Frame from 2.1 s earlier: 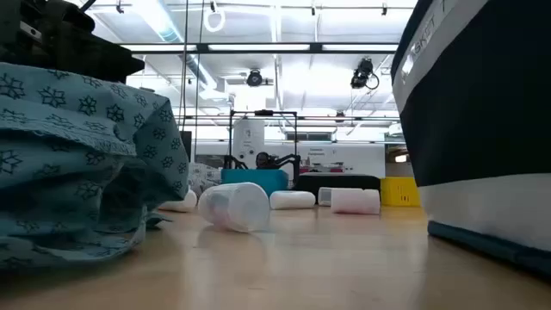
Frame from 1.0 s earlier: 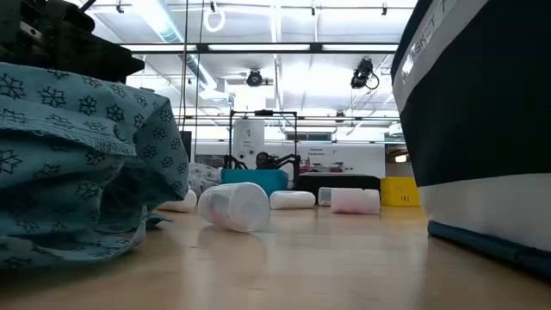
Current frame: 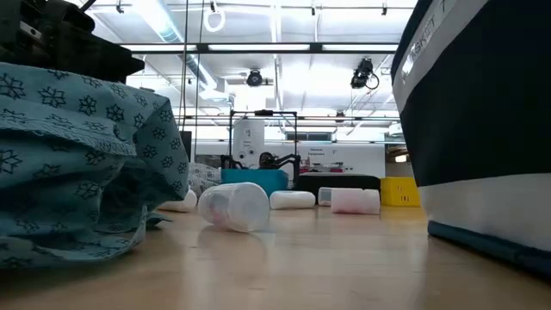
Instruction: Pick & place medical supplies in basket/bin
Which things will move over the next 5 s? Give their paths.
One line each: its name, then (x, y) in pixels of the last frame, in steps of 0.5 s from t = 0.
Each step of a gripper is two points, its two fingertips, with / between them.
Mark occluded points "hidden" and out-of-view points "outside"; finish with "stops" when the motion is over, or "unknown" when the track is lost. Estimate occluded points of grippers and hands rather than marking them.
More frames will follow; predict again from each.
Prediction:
robot's left gripper: (145, 67)/(133, 57) (149, 32)/(140, 21) (154, 40)/(149, 37) (156, 46)/(151, 38) (157, 53)/(152, 43) (161, 77)/(155, 63) (166, 85)/(162, 69) (167, 89)/(164, 73) (168, 95)/(166, 81) stops
robot's right gripper: (445, 125)/(445, 126) (445, 125)/(445, 126) (445, 125)/(445, 126) (443, 118)/(443, 118) (427, 103)/(427, 103) (423, 100)/(423, 100) (410, 109)/(408, 122) (361, 104)/(362, 110) (336, 150)/(338, 148) (338, 175)/(340, 173) (335, 159)/(333, 159)

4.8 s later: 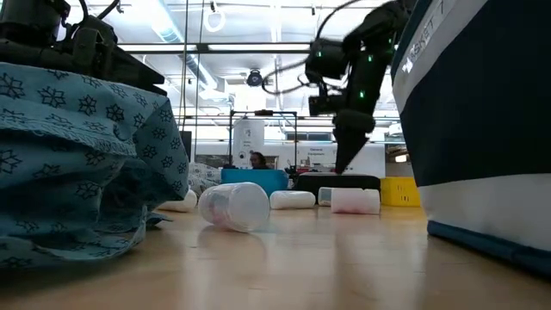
translucent container with pink contents: (356, 201) (356, 201) (356, 201) (357, 201) (356, 201) (362, 201) (370, 201) (369, 198) (355, 177) (338, 151) (276, 91)
robot's right gripper: (339, 174)/(339, 172) (340, 150)/(336, 154) (358, 197)/(351, 194) (358, 201)/(350, 199) (353, 196)/(351, 196) (356, 199)/(349, 198) (368, 224)/(352, 220) (364, 223)/(355, 220) (348, 190)/(341, 184) (322, 159)/(320, 154) (265, 81)/(266, 87)

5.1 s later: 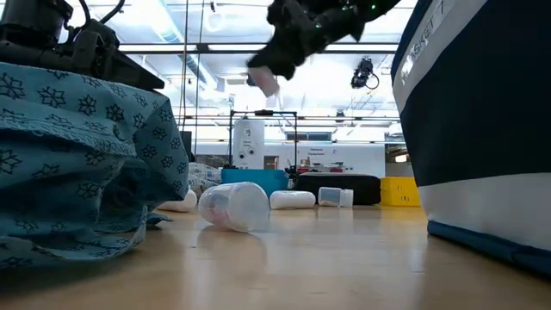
translucent container with pink contents: (262, 77) (223, 73) (225, 80) (263, 97) (333, 115) (381, 134) (399, 158) (402, 172) (402, 186) stops
robot's left gripper: (168, 100)/(165, 86) (169, 107)/(166, 93) (169, 106)/(166, 92) (169, 106)/(166, 92) (170, 101)/(167, 88) (171, 98)/(168, 84) (171, 98)/(168, 84) (171, 98)/(168, 84) (171, 98)/(168, 84) (179, 98)/(176, 82) (202, 112)/(202, 102)
robot's right gripper: (251, 65)/(251, 73) (214, 56)/(214, 63) (206, 36)/(210, 41) (257, 92)/(261, 97) (336, 103)/(342, 106) (372, 130)/(381, 131) (394, 157)/(404, 156) (397, 167)/(409, 165) (393, 165)/(407, 162) (359, 141)/(369, 140) (348, 126)/(354, 126)

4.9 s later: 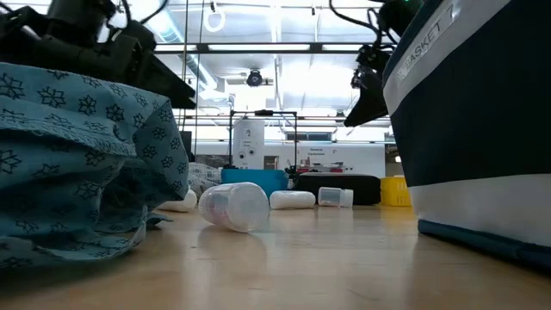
clear jar with white lid: (336, 197) (336, 197) (336, 197) (336, 197) (336, 197) (337, 197) (339, 197) (319, 178) (286, 169) (264, 159) (278, 132)
robot's left gripper: (197, 106)/(197, 94) (215, 121)/(217, 113) (217, 125)/(218, 116) (217, 125)/(218, 116) (217, 125)/(218, 116) (216, 126)/(217, 118) (216, 126)/(217, 118) (216, 126)/(217, 118) (214, 129)/(215, 122) stops
robot's right gripper: (348, 126)/(354, 126) (338, 144)/(341, 145) (340, 156)/(342, 157) (331, 156)/(335, 159) (336, 191)/(339, 188) (339, 207)/(339, 203) (338, 208)/(336, 206) (321, 193)/(320, 191) (273, 167)/(274, 170) (253, 163)/(255, 167) (266, 120)/(267, 126)

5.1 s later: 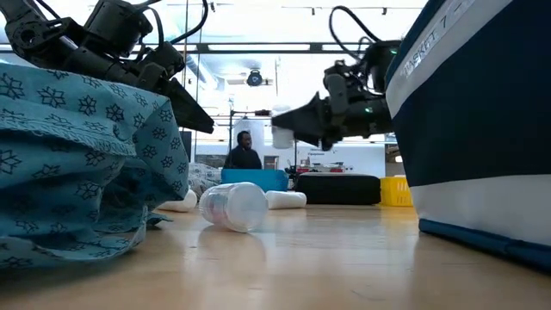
clear jar with white lid: (282, 127) (330, 125) (372, 136) (391, 160) (392, 169) (392, 179) (394, 186) stops
robot's left gripper: (214, 130)/(214, 124) (214, 130)/(214, 124) (214, 130)/(214, 124) (214, 130)/(214, 124) (214, 130)/(214, 124) (214, 131)/(214, 123) (214, 131)/(214, 123) (219, 120)/(217, 109) (246, 103)/(233, 85) (236, 124)/(195, 105) (263, 123)/(216, 115)
robot's right gripper: (275, 123)/(276, 129) (321, 125)/(326, 130) (369, 136)/(378, 137) (383, 164)/(394, 165) (385, 175)/(395, 176) (379, 174)/(400, 176) (374, 167)/(390, 169) (349, 142)/(362, 144) (336, 127)/(348, 127) (338, 126)/(350, 125) (342, 126)/(355, 124)

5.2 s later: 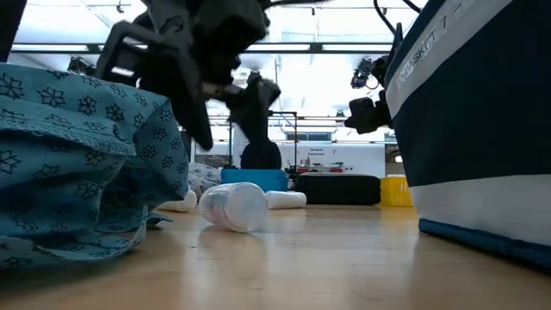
clear labelled specimen cup: (234, 207) (234, 207) (235, 207) (246, 195) (291, 135) (337, 76) (340, 46) (344, 34) (346, 53) (350, 57) (368, 31)
robot's left gripper: (262, 151)/(209, 145) (253, 169)/(186, 163) (267, 205)/(200, 208) (268, 223)/(232, 232) (285, 195)/(269, 203) (357, 79)/(353, 73) (360, 32)/(356, 22) (361, 14)/(357, 5) (358, 47)/(357, 39) (356, 58)/(357, 51) (380, 24)/(380, 15)
robot's right gripper: (347, 125)/(361, 123) (359, 87)/(362, 93) (399, 53)/(390, 66) (403, 56)/(394, 69) (403, 58)/(394, 71) (402, 65)/(395, 77) (405, 59)/(397, 69) (419, 55)/(413, 62) (414, 67)/(413, 75) (404, 68)/(405, 81) (374, 58)/(377, 70)

